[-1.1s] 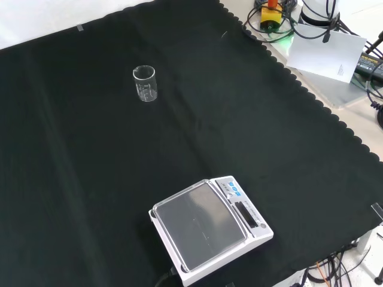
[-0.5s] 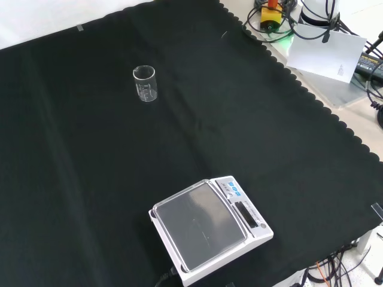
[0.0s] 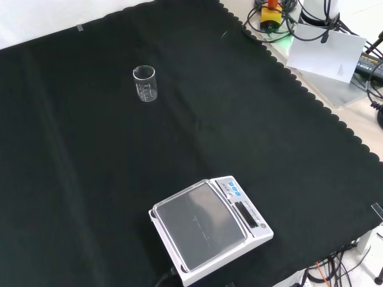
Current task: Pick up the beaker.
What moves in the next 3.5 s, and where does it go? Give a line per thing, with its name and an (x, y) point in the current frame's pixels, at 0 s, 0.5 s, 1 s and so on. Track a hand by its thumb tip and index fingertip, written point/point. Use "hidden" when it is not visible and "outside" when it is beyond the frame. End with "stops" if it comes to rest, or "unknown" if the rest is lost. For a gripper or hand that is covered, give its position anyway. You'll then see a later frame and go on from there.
white five-fingered robot hand: outside (180, 13)/(127, 0) (173, 37)/(121, 22) (167, 55)/(116, 43) (162, 77)/(115, 70) (160, 87)/(115, 83) (158, 92)/(119, 88) (155, 94)/(129, 91)

